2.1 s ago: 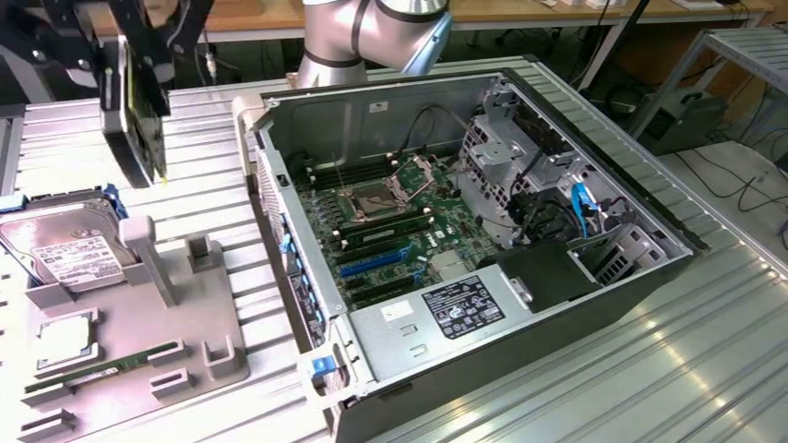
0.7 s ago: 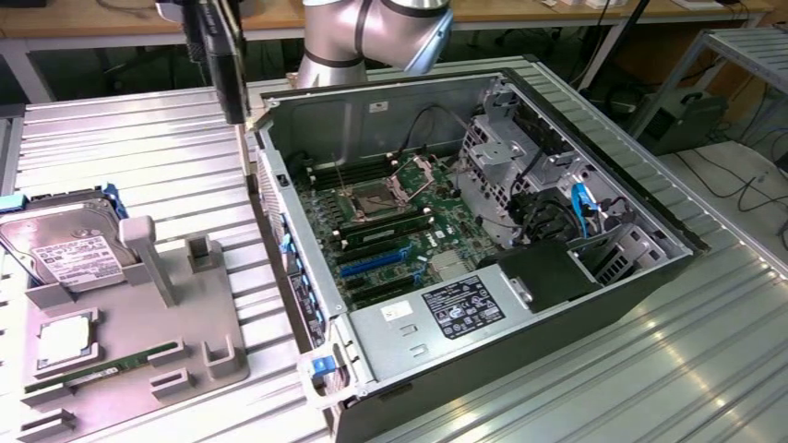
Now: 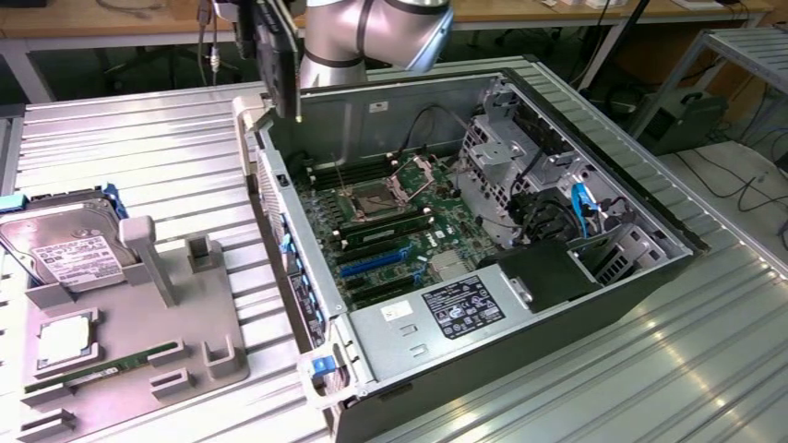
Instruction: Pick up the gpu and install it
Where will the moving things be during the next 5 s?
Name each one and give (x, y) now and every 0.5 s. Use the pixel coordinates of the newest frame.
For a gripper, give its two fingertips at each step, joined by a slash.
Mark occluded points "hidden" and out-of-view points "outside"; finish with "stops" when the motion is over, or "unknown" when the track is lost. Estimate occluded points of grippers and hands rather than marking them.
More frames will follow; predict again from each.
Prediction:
graphics card with black fan: (278, 54) (300, 53) (322, 51) (345, 50) (367, 50) (380, 54) (399, 60) (421, 66) (430, 73) (438, 80) (447, 87)
gripper: (277, 49)/(249, 52) (299, 48)/(272, 50) (318, 46)/(292, 49) (337, 45)/(312, 48) (354, 45)/(330, 47) (372, 47)/(349, 49) (379, 57)/(356, 60) (402, 64)/(380, 67) (423, 71)/(403, 74) (435, 80)/(417, 83) (445, 87)/(427, 90)

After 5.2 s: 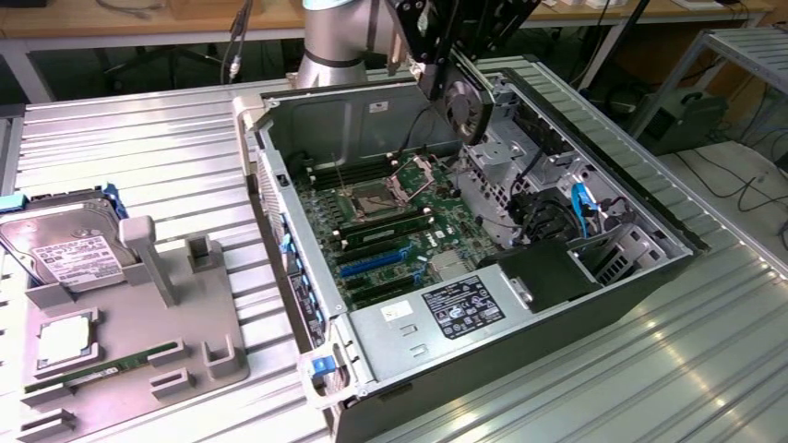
graphics card with black fan: (451, 90) (451, 90) (451, 89) (452, 87) (450, 87) (448, 86) (445, 85) (442, 83) (438, 83) (434, 82) (431, 82)

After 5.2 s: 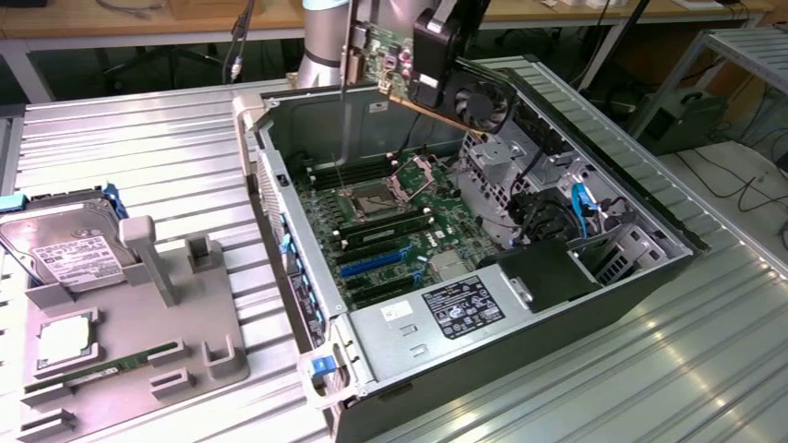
graphics card with black fan: (430, 82) (427, 83) (425, 84) (422, 85) (421, 87) (420, 90) (420, 93) (420, 97) (420, 101) (421, 106) (421, 112)
gripper: (434, 92)/(427, 102) (432, 94)/(427, 105) (430, 95)/(426, 107) (428, 97)/(426, 109) (426, 99)/(426, 111) (424, 101)/(426, 114) (423, 103)/(427, 116) (421, 106)/(427, 119) (420, 109)/(427, 122) (418, 112)/(427, 124) (417, 115)/(428, 127)

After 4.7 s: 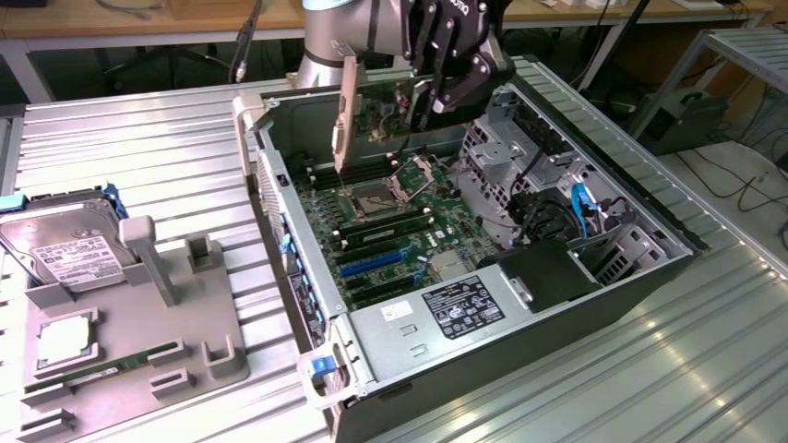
graphics card with black fan: (421, 108) (421, 114) (420, 117) (418, 119) (415, 122) (413, 130) (411, 137) (410, 144) (408, 151) (406, 158) (404, 164)
gripper: (418, 113)/(428, 126) (417, 116)/(428, 128) (417, 119)/(429, 131) (417, 122)/(427, 135) (416, 128)/(426, 140) (414, 136)/(424, 148) (412, 142)/(421, 155) (410, 149)/(420, 161) (409, 154)/(418, 166) (408, 159)/(417, 171) (407, 164)/(415, 176)

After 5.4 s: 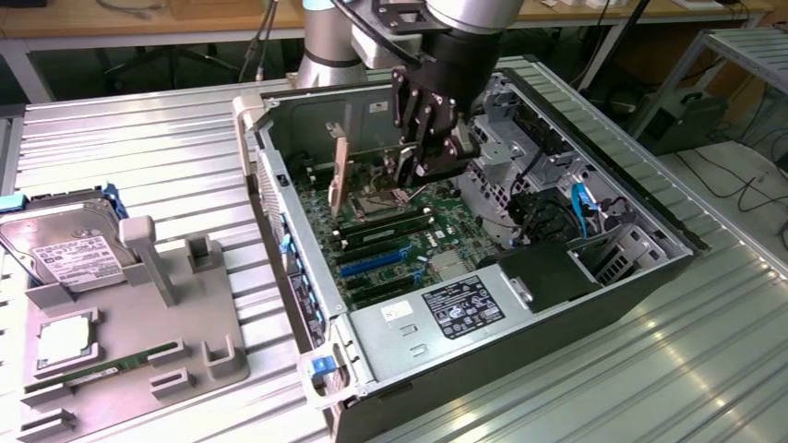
graphics card with black fan: (403, 169) (402, 175) (400, 180) (399, 186) (397, 194) (396, 201) (396, 205) (395, 209) (394, 211) stops
gripper: (406, 169)/(414, 182) (405, 176)/(413, 189) (404, 182)/(412, 194) (403, 187)/(410, 199) (402, 193)/(409, 205) (400, 198)/(407, 210) (398, 205)/(405, 217) (398, 209)/(404, 221) stops

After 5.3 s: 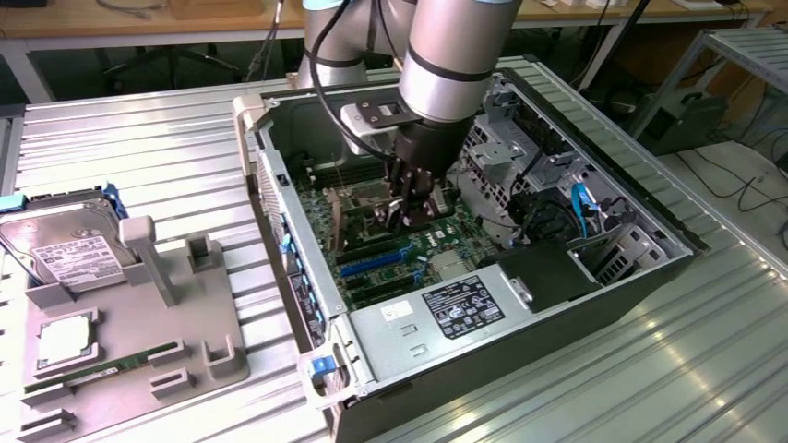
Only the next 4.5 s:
graphics card with black fan: (393, 218) (390, 221) (388, 224) (385, 227) (383, 230) (381, 233) (379, 236) (378, 240) stops
gripper: (397, 216)/(403, 228) (395, 219)/(401, 231) (396, 221)/(402, 233) (393, 225)/(399, 237) (392, 229)/(398, 241) (388, 233)/(393, 245) (387, 237)/(392, 249) stops

